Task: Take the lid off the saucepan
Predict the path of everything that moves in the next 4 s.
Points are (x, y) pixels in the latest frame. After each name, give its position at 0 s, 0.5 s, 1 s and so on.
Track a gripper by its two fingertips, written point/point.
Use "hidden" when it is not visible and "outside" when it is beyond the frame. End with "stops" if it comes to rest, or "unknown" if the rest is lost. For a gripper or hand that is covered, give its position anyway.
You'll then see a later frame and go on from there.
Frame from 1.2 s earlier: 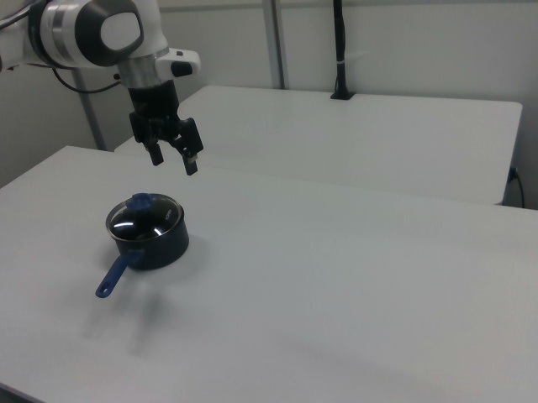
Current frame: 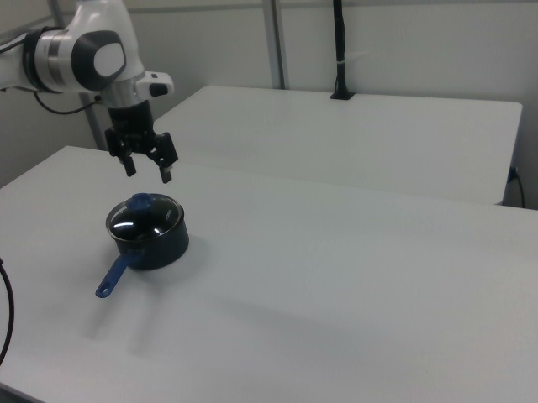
glass lid with blue knob: (144, 217) (144, 217) (144, 217) (143, 217) (154, 224) (188, 243) (222, 262) (240, 274) (242, 278)
gripper: (168, 182)/(135, 176) (153, 196)/(121, 190) (154, 205)/(124, 199) (153, 210)/(128, 204) (152, 206)/(133, 201) (188, 206)/(167, 202) (238, 253)/(215, 251) (254, 264)/(227, 261) (248, 232)/(215, 227)

